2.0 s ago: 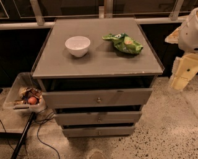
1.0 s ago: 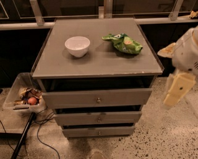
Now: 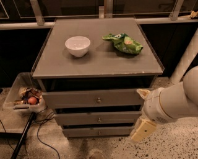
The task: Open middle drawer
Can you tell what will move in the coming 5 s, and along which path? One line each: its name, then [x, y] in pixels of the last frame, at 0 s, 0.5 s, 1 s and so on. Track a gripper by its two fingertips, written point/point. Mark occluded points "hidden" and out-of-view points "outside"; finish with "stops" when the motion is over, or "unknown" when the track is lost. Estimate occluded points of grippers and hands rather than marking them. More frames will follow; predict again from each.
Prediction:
robot gripper: [137, 90]/[132, 141] [134, 95]/[129, 145] [131, 100]/[127, 149] [130, 107]/[125, 154] [129, 109]/[123, 150] [125, 106]/[118, 142] [124, 107]/[117, 143] [123, 108]/[117, 143] [125, 108]/[118, 143] [123, 108]/[118, 142] [120, 109]/[118, 142]

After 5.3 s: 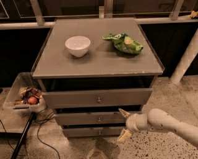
robot gripper: [119, 109]/[118, 141] [118, 108]/[117, 139] [117, 108]/[116, 138] [116, 108]/[114, 137] [116, 107]/[113, 137] [115, 108]/[112, 130] [114, 109]/[112, 122] [114, 110]/[112, 120] [114, 111]/[112, 119] stops

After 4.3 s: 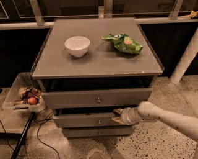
gray wooden drawer with knob: [98, 117] [98, 117] [98, 117] [98, 118] [97, 119] [97, 121] [97, 122] [97, 123] stops
robot gripper: [113, 111]/[112, 118] [113, 111]/[112, 118] [113, 111]/[112, 119] [112, 111]/[111, 119] [113, 114]/[112, 122] [114, 116]/[113, 125] [114, 119]/[113, 128] [115, 121]/[113, 132] [116, 121]/[114, 135] [118, 118]/[115, 139] [119, 121]/[117, 140]

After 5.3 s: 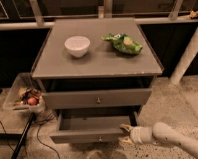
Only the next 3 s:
gray wooden drawer with knob: [98, 126] [98, 128] [98, 130] [98, 132] stops
robot gripper: [120, 126]/[119, 139] [120, 131]/[119, 141] [119, 136]/[119, 144] [119, 140]/[119, 146] [119, 141]/[119, 148] [119, 141]/[119, 150] [119, 140]/[119, 156]

